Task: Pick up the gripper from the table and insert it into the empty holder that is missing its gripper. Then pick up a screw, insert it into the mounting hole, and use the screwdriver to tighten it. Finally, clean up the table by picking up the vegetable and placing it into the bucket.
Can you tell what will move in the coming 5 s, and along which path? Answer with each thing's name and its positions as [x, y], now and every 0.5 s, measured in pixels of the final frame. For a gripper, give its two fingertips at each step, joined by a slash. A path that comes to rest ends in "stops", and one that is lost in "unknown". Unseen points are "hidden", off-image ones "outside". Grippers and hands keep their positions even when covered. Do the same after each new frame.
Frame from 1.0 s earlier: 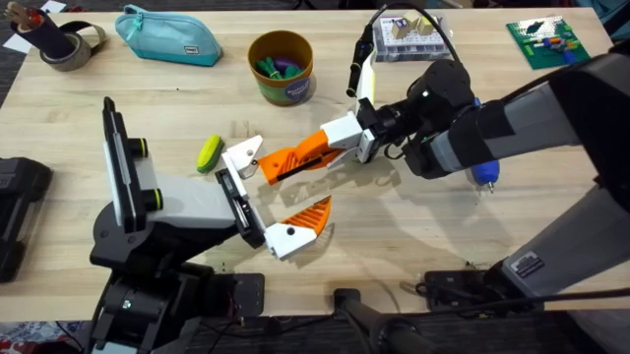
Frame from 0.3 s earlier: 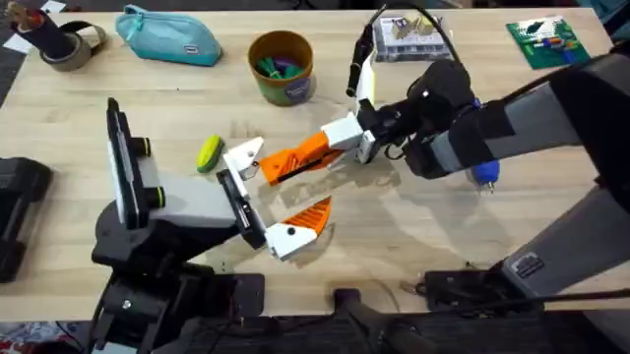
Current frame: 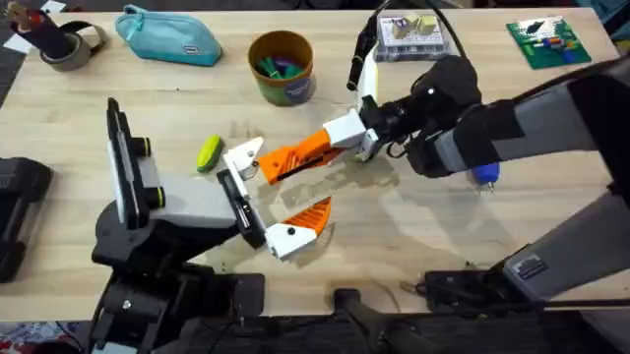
orange gripper finger with black pad: [286, 163] [286, 162] [283, 163] [277, 163] [274, 161] [271, 158] [270, 156] stops
left gripper: [263, 140]/[331, 197] [263, 140]/[331, 197] [263, 140]/[331, 197] [268, 141]/[330, 196] [279, 144]/[330, 194] [291, 147]/[329, 193] [299, 148]/[329, 193] [299, 148]/[330, 194] [298, 148]/[329, 193] stops
right gripper: [294, 157]/[301, 167] [294, 156]/[301, 166] [290, 157]/[297, 167] [283, 157]/[291, 168] [277, 154]/[285, 165] [270, 150]/[279, 162] [267, 149]/[276, 160] stops

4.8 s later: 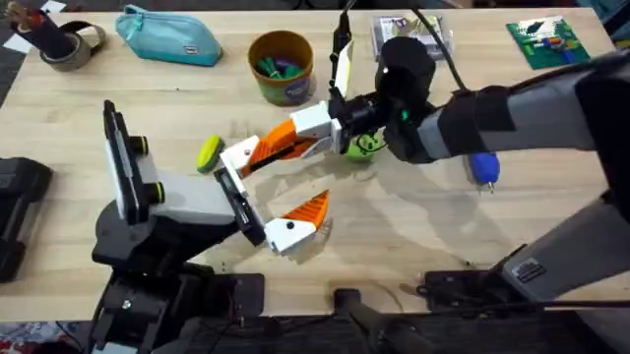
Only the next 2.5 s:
right gripper: [263, 148]/[272, 159] [263, 148]/[272, 159] [262, 137]/[277, 165] [284, 108]/[305, 131] [306, 80]/[332, 97] [329, 52]/[360, 63]

